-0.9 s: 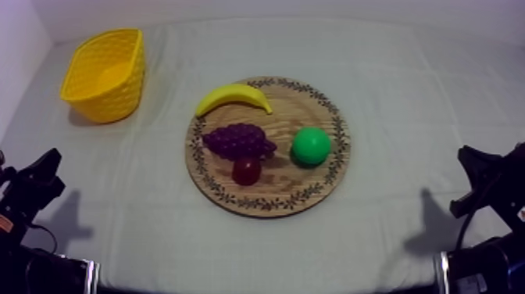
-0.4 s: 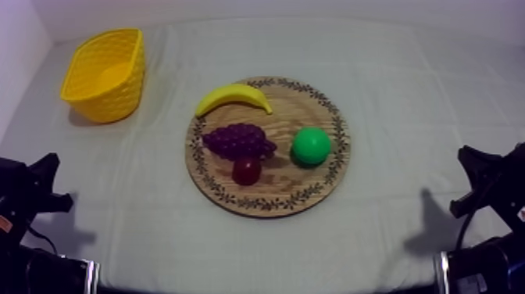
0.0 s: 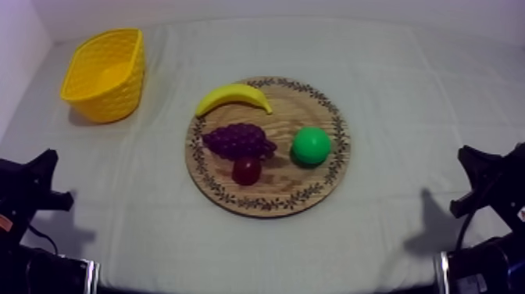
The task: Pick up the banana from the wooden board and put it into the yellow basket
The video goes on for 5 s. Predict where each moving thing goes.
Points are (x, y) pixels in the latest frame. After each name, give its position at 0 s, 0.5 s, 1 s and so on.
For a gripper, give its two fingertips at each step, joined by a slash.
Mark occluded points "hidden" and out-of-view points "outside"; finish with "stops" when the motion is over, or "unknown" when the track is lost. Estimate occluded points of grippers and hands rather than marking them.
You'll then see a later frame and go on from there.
robot's left gripper: (56, 154)/(56, 154) (28, 116)/(28, 116) (11, 31)/(11, 31) outside outside (174, 46)/(174, 46) (199, 72)/(199, 73) (207, 81)/(209, 84) (196, 53)/(216, 80) (206, 72)/(224, 98) (218, 83)/(235, 104)

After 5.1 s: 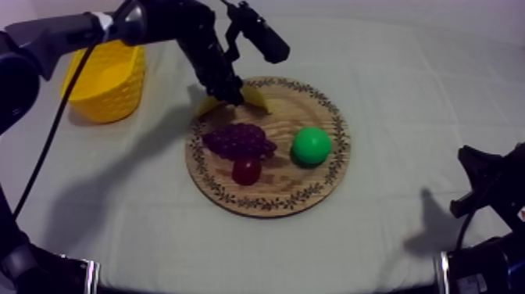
yellow banana: (234, 96) (233, 94) (238, 98) (194, 48) (139, 6) (115, 29) (111, 60) (109, 79) stops
robot's left gripper: (219, 83)/(236, 103) (217, 85)/(234, 103) (223, 101)/(234, 113) (217, 70)/(229, 80) (131, 12)/(145, 18) (79, 47)/(92, 48) (94, 77)/(108, 78) (100, 79)/(116, 80) (99, 73)/(113, 73) (85, 71)/(86, 71) (54, 142)/(54, 142)

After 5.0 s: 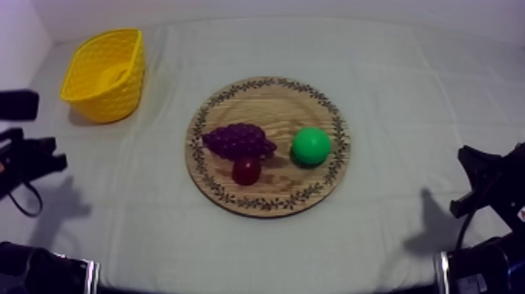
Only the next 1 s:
robot's left gripper: (54, 142)/(54, 142) (56, 163)/(57, 163) (55, 156)/(55, 156)

